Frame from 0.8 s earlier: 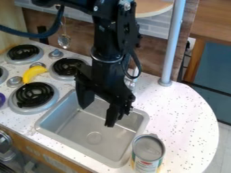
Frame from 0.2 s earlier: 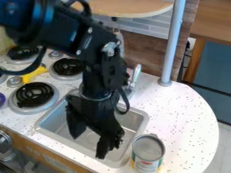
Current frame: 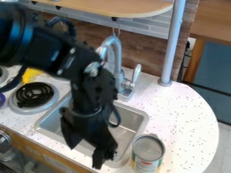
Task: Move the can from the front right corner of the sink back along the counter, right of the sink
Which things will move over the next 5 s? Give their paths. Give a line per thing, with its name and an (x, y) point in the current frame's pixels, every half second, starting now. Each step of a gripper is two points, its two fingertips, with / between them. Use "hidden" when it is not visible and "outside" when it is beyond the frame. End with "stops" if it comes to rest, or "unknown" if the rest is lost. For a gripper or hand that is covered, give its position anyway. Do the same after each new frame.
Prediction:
tin can with green and white label: (148, 156) (148, 156) (148, 156) (148, 156) (150, 151) (153, 145) (155, 138) (157, 130) (158, 125) hidden hidden
black robot gripper: (71, 149)/(96, 169) (83, 169)/(107, 172) outside outside outside outside (136, 156)/(158, 170) (136, 148)/(157, 161) (139, 141)/(159, 153) (137, 139)/(158, 152) (131, 142)/(153, 154)

